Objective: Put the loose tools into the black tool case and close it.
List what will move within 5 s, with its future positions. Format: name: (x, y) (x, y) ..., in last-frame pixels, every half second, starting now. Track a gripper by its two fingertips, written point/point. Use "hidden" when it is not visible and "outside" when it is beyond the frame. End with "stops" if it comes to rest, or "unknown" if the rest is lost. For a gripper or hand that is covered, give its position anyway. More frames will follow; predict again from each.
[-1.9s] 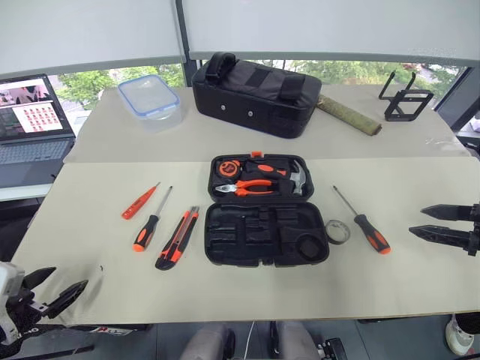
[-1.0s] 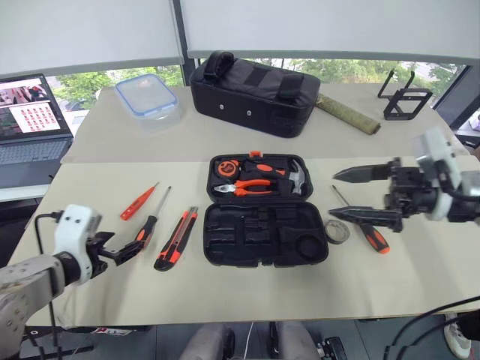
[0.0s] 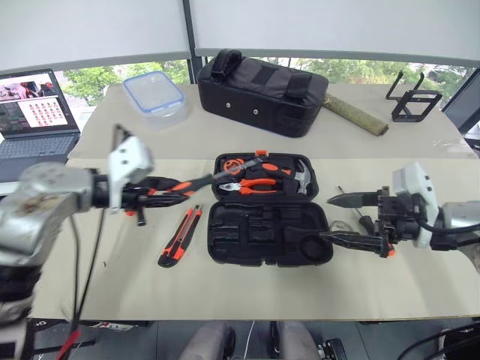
black and orange screwdriver: (204, 181) (232, 199) (249, 207) (251, 206) (252, 204) (250, 206) stops
black and orange screwdriver: (366, 225) (366, 225) (366, 225) (366, 225) (366, 225) (366, 225) (364, 223) (353, 216) (288, 210) (277, 213) (277, 214)
black tool case: (269, 211) (267, 210) (265, 207) (266, 205) (266, 204) (265, 204) (262, 203) stops
left gripper: (182, 183)/(189, 196) (212, 199)/(215, 211) (231, 206)/(232, 219) (243, 200)/(243, 209) (256, 194)/(254, 199) (258, 196)/(256, 201) (246, 202)/(243, 231) (235, 205)/(231, 239) (219, 212)/(215, 247) (219, 208)/(216, 242) (216, 204)/(214, 238)
right gripper: (327, 201)/(318, 235) (335, 200)/(322, 234) (339, 200)/(325, 234) (343, 204)/(327, 236) (347, 209)/(330, 238) (366, 210)/(344, 233) (383, 229)/(357, 239) (375, 227)/(362, 233) (312, 205)/(310, 220) (295, 200)/(294, 218) (279, 203)/(278, 209)

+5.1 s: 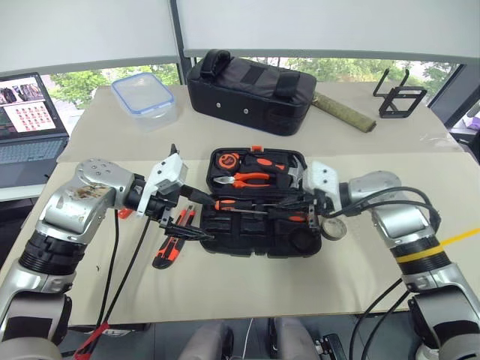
orange voltage tester pen: (139, 201) (133, 203) (138, 201) (140, 199) (179, 202) (228, 217) (235, 219) stops
left gripper: (216, 203)/(214, 238) (191, 202)/(196, 232) (117, 192)/(137, 209) (140, 190)/(151, 201) (182, 197)/(184, 205) (229, 211)/(228, 220) (237, 211)/(236, 220) (239, 206)/(238, 216) (242, 213)/(241, 217) stops
right gripper: (276, 204)/(275, 208) (270, 206)/(269, 215) (293, 187)/(282, 217) (295, 189)/(282, 223) (312, 194)/(298, 227) (316, 196)/(300, 227) (316, 194)/(300, 224) (316, 196)/(300, 224) (316, 196)/(300, 224) (316, 196)/(300, 222) (317, 193)/(301, 218)

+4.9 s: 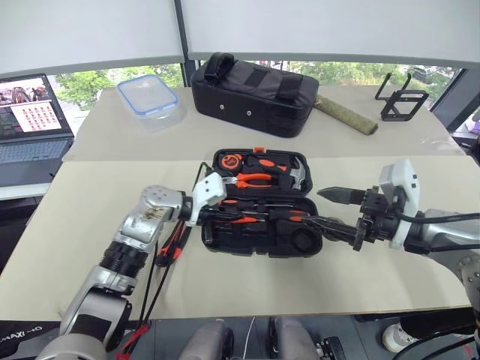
orange and black utility knife: (177, 238) (177, 238) (177, 238) (177, 238) (177, 238) (177, 238) (177, 238) (177, 237) (169, 202) (242, 228) (245, 236)
left gripper: (245, 214)/(244, 218) (227, 214)/(226, 218) (235, 215)/(235, 219) (243, 213)/(241, 217) (236, 201)/(235, 205) (221, 195)/(220, 199) (164, 209)/(184, 223) (169, 234)/(191, 250) (160, 206)/(169, 215) (228, 220)/(226, 240) (240, 215)/(236, 238)
right gripper: (317, 193)/(301, 218) (317, 193)/(301, 219) (317, 194)/(301, 218) (317, 193)/(301, 216) (317, 193)/(301, 215) (305, 189)/(292, 214) (291, 198)/(286, 236) (283, 207)/(281, 249) (289, 215)/(282, 255) (298, 212)/(288, 250) (303, 210)/(291, 246)

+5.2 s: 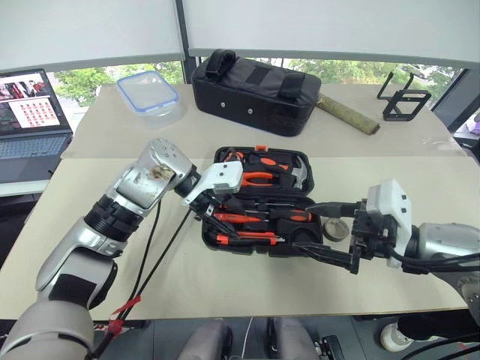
black and orange screwdriver: (247, 205) (247, 205) (247, 205) (247, 205) (247, 205) (247, 205) (247, 205) (248, 208) (249, 214) (249, 223) (249, 223)
black and orange screwdriver: (278, 214) (278, 214) (278, 214) (278, 214) (278, 214) (278, 214) (278, 214) (280, 218) (282, 223) (283, 233) (283, 233)
orange voltage tester pen: (236, 218) (236, 218) (236, 218) (236, 218) (236, 218) (236, 218) (236, 218) (238, 223) (240, 230) (240, 241) (240, 241)
orange and black utility knife: (246, 239) (246, 239) (246, 239) (246, 239) (246, 239) (246, 239) (246, 239) (247, 244) (250, 251) (251, 263) (251, 263)
roll of tape: (335, 229) (335, 229) (335, 229) (334, 228) (329, 227) (310, 227) (304, 238) (307, 243) (312, 250) (314, 260) (314, 260)
black tool case: (261, 203) (261, 203) (261, 203) (261, 203) (261, 203) (261, 203) (261, 203) (263, 207) (265, 212) (266, 221) (266, 221)
left gripper: (245, 213)/(240, 238) (244, 231)/(241, 235) (244, 219)/(240, 230) (243, 194)/(239, 220) (237, 192)/(236, 225) (234, 194)/(232, 228) (223, 190)/(224, 220) (203, 200)/(208, 216) (205, 227)/(204, 231) (203, 233)/(203, 238) (213, 175)/(217, 179)
right gripper: (305, 209)/(293, 245) (315, 212)/(300, 245) (336, 220)/(317, 247) (339, 225)/(325, 243) (323, 228)/(319, 233) (306, 228)/(299, 238) (314, 222)/(303, 247) (331, 213)/(322, 227) (327, 228)/(326, 232) (331, 232)/(330, 236) (324, 167)/(307, 175)

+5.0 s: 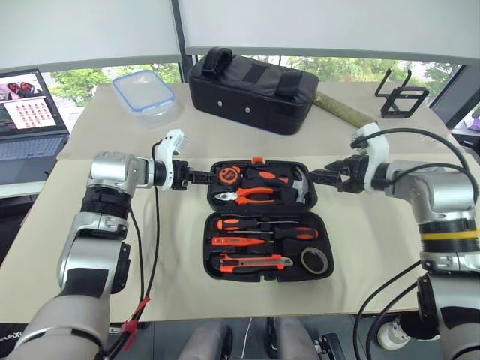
black and orange screwdriver: (249, 223) (248, 216) (246, 208) (245, 202) hidden hidden hidden hidden hidden hidden hidden
black and orange screwdriver: (283, 233) (281, 227) (279, 218) (278, 213) hidden hidden hidden hidden hidden hidden hidden
orange voltage tester pen: (240, 241) (239, 233) (237, 224) (236, 218) hidden hidden hidden hidden hidden hidden hidden
orange and black utility knife: (251, 263) (249, 254) (247, 244) (245, 238) hidden hidden hidden hidden hidden hidden hidden
roll of tape: (314, 260) (311, 253) (307, 243) (305, 238) hidden hidden hidden hidden hidden hidden hidden
black tool case: (266, 221) (265, 210) (263, 196) (262, 192) (258, 213) (253, 233) (257, 234) (267, 219) stops
left gripper: (213, 175)/(217, 179) (212, 168)/(215, 172) (210, 156)/(212, 161) (202, 158)/(204, 164) (171, 197)/(176, 208) (140, 236)/(148, 253) (200, 190)/(201, 193) (207, 214)/(206, 218) (258, 200)/(257, 204) (266, 219)/(265, 223) (270, 217)/(268, 220)
right gripper: (324, 167)/(307, 175) (313, 165)/(311, 169) (317, 156)/(316, 161) (320, 162)/(319, 168) (324, 217)/(322, 235) (328, 273)/(325, 301) (296, 286)/(295, 290) (313, 227)/(312, 229) (315, 235)/(313, 238) (293, 234)/(291, 237) (294, 257)/(292, 260)

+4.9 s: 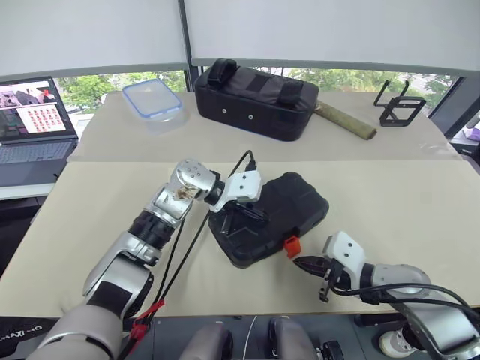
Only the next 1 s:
right gripper: (295, 259)/(293, 262) (291, 251)/(289, 254) (287, 245)/(286, 248)

